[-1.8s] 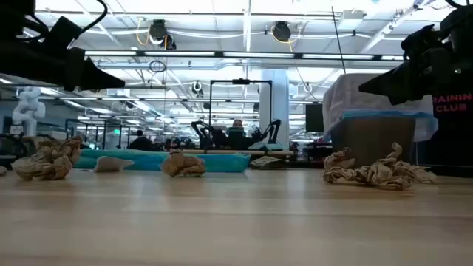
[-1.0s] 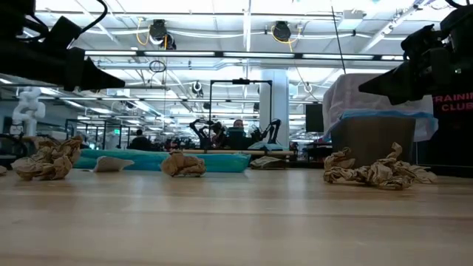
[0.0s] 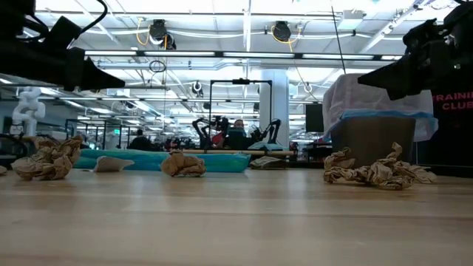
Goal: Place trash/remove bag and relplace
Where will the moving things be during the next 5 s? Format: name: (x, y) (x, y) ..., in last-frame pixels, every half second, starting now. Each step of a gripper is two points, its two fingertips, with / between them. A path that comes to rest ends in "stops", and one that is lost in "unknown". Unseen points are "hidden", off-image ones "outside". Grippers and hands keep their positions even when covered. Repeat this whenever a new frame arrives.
right gripper: (358, 81)/(358, 79) (365, 57)/(370, 61) (366, 68)/(371, 70) (368, 81)/(372, 79) (378, 130)/(378, 126) (391, 161)/(385, 156) (382, 170)/(378, 167) (377, 171)/(375, 169) (363, 133)/(362, 131) (365, 115)/(361, 112) (371, 103)/(365, 100)

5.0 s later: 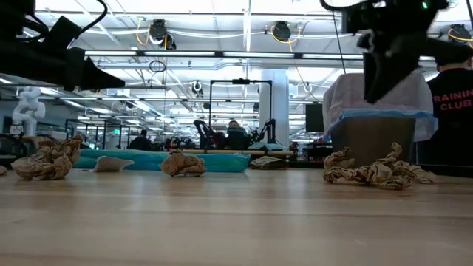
flat paper scrap: (412, 174) (412, 174) (401, 172) (368, 161) (331, 124) (320, 69) (347, 55) hidden hidden hidden hidden
crumpled brown paper: (389, 163) (389, 164) (383, 165) (367, 163) (369, 163) stops
right gripper: (371, 103)/(365, 100) (391, 151)/(378, 142) (403, 169)/(377, 157) (380, 169)/(372, 166) (346, 129)/(343, 127) (333, 72)/(332, 70) (358, 54)/(358, 52) (368, 68)/(371, 66) (330, 66)/(328, 64) (335, 118)/(331, 115) (339, 166)/(334, 163)

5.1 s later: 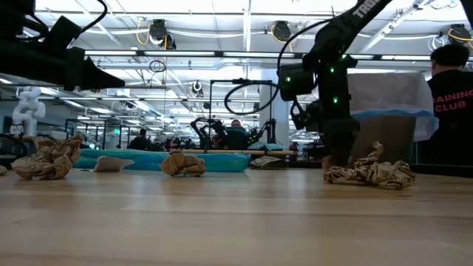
small brown paper ball: (337, 164) (309, 109) (314, 66) (354, 64) hidden hidden hidden hidden hidden hidden hidden
folded brown paper piece: (268, 163) (268, 163) (268, 163) (268, 163) (268, 163) (268, 163) (268, 163) (268, 163) (268, 163) (268, 159) (272, 110)
right gripper: (339, 171)/(334, 169) (310, 117)/(307, 115) (314, 73)/(313, 71) (353, 69)/(354, 66) (350, 82)/(352, 80) (329, 94)/(331, 92) (304, 122)/(302, 120) (279, 150)/(273, 149) (270, 162)/(266, 161) (267, 158)/(265, 157) (272, 105)/(270, 104)

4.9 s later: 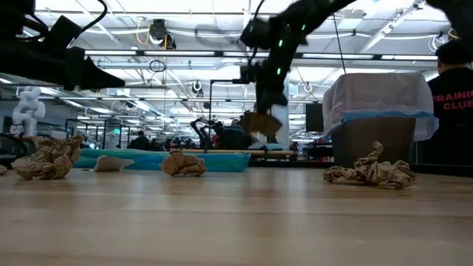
folded brown paper piece: (262, 124) (313, 55) (356, 66) hidden hidden hidden hidden hidden hidden hidden hidden
crumpled brown paper: (372, 163) (372, 163) (372, 163) (372, 163) (372, 163) (372, 163) (372, 163) (372, 165) (365, 166) (352, 165) (347, 140)
right gripper: (261, 120)/(259, 118) (315, 47)/(314, 46) (355, 59)/(355, 58) (352, 62)/(357, 58) (360, 79)/(362, 76) (369, 96)/(368, 94) (376, 117)/(372, 114) (377, 150)/(371, 145) (364, 170)/(360, 165) (349, 168)/(347, 165) (344, 141)/(343, 139)

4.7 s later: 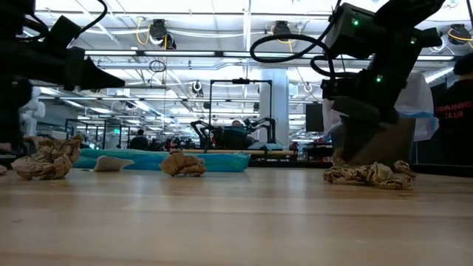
crumpled brown paper: (347, 163) (348, 124) (349, 85) (353, 57) (362, 70) hidden hidden hidden hidden hidden hidden
long twisted brown paper: (370, 176) (370, 176) (370, 176) (370, 176) (370, 176) (370, 176) (370, 176) (362, 176) (354, 176) (350, 174) (315, 125)
right gripper: (344, 164)/(343, 162) (344, 126)/(343, 123) (344, 87)/(343, 85) (346, 59)/(347, 57) (356, 72)/(358, 70) (346, 72)/(351, 68) (338, 72)/(336, 70) (340, 111)/(338, 108) (343, 149)/(340, 146) (345, 177)/(343, 175) (310, 120)/(309, 118)

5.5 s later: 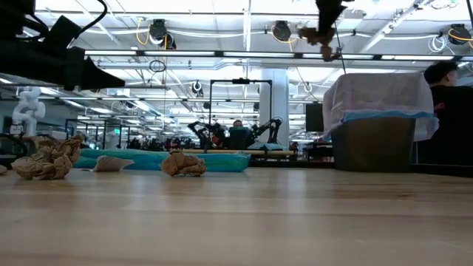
long twisted brown paper: (320, 41) (346, 60) hidden hidden hidden hidden hidden hidden hidden hidden hidden
small brown paper wad: hidden hidden hidden hidden hidden hidden hidden (414, 154) (345, 109) (340, 59) (369, 58)
right gripper: (322, 38)/(321, 35) (349, 58)/(349, 56) (352, 64)/(352, 62) (340, 61)/(339, 58) (394, 87)/(390, 83) (453, 129)/(450, 121) (472, 164)/(472, 156) (442, 175)/(440, 170) (339, 117)/(338, 114) (336, 65)/(335, 63) (364, 64)/(365, 62)

